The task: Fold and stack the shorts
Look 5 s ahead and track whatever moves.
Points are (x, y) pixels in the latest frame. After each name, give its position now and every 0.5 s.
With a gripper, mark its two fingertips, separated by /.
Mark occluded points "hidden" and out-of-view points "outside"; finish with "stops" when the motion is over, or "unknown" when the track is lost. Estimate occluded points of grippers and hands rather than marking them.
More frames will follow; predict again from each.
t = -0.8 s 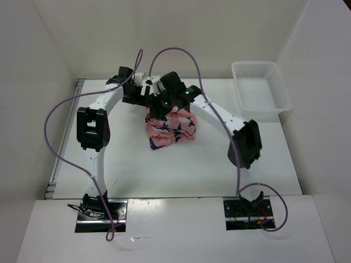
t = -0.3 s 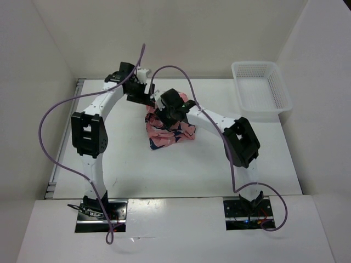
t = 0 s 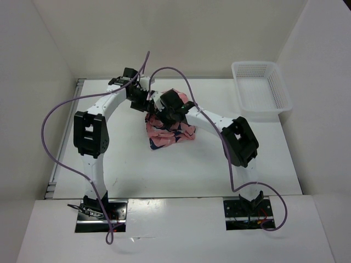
robot's left gripper: (144, 111)/(155, 114) (146, 117)/(154, 119) (151, 118)/(151, 118) (150, 115)/(151, 115) (143, 113)/(153, 114) (137, 107)/(149, 108) (137, 107)/(148, 108) (136, 107)/(147, 108) (142, 110)/(152, 110) (143, 115)/(151, 115) (141, 113)/(151, 113)
robot's right gripper: (165, 124)/(171, 117) (169, 124)/(171, 122) (171, 127)/(171, 127) (168, 144)/(170, 136) (152, 127)/(156, 120) (150, 127)/(155, 120) (150, 128)/(157, 120) (153, 122)/(153, 121) (150, 119)/(150, 119) (145, 131)/(146, 130) (141, 140)/(144, 133)

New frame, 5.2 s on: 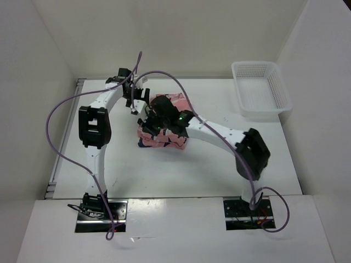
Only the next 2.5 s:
robot's left gripper: (139, 109)/(150, 110) (143, 104)/(147, 104) (148, 135)/(151, 135) (145, 130)/(155, 132) (113, 97)/(129, 100) (61, 112)/(81, 108)
robot's right gripper: (143, 131)/(144, 130) (169, 132)/(169, 132) (177, 146)/(177, 146) (176, 131)/(178, 129) (232, 91)/(244, 89) (257, 98)/(272, 99)

